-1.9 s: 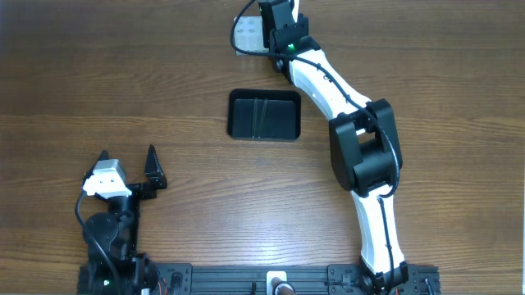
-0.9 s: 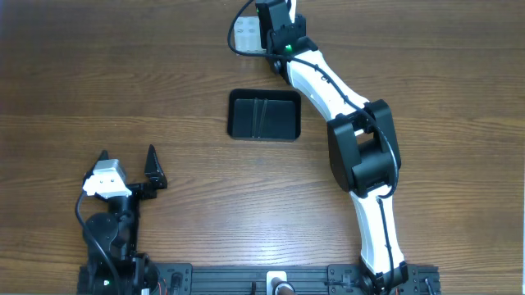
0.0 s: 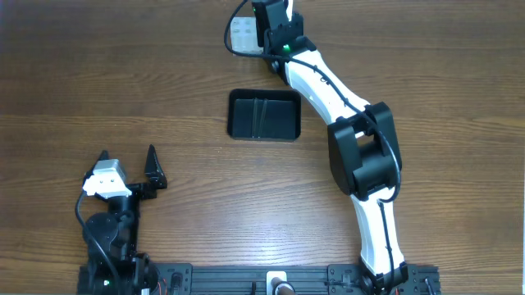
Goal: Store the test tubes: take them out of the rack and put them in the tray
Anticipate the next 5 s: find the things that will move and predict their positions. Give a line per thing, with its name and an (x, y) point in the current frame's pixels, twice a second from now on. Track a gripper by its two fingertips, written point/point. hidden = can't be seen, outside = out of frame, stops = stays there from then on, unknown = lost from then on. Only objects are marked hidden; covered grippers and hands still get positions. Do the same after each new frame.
clear test tube: hidden hidden hidden (292, 100) (281, 118) (278, 119) (277, 119) (278, 119) (278, 120) (290, 119) (292, 119)
right gripper: (279, 31)/(284, 31) (284, 34)/(289, 34) (291, 59)/(296, 59) (290, 90)/(295, 92) (280, 106)/(285, 108) (277, 106)/(282, 108) (275, 106)/(280, 108) (275, 107)/(280, 109) (267, 108)/(277, 111) (263, 60)/(275, 66) (277, 33)/(290, 38)

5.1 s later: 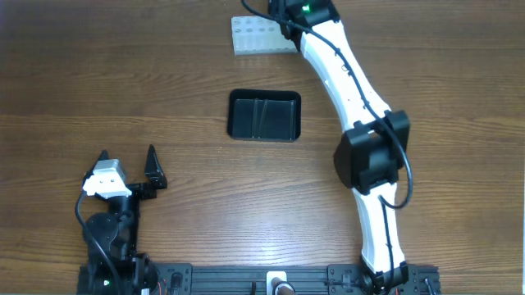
clear test tube: hidden hidden hidden hidden hidden hidden hidden (282, 80) (276, 97) (277, 112) (276, 117)
right gripper: (281, 28)/(294, 33) (276, 20)/(290, 21) (274, 18)/(288, 19) (278, 17)/(284, 18) (278, 16)/(283, 17) (283, 14)/(288, 15) (290, 19)/(294, 20) (281, 60)/(286, 61) (274, 80)/(279, 81) (273, 93)/(279, 94) (272, 99)/(277, 101)

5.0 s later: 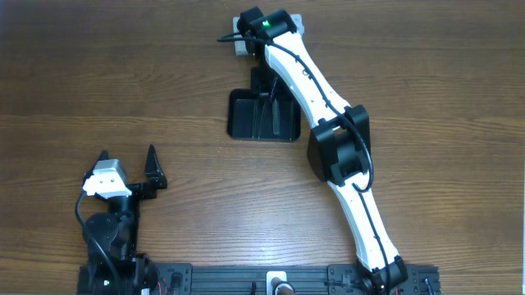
right gripper: (272, 99)/(277, 101) (271, 103)/(276, 104) (266, 106)/(273, 107) (262, 104)/(278, 106) (272, 92)/(305, 96) (302, 120)/(344, 120) (315, 115)/(366, 103) (327, 114)/(385, 94) (339, 132)/(393, 118) (350, 149)/(402, 142) (354, 151)/(404, 146)

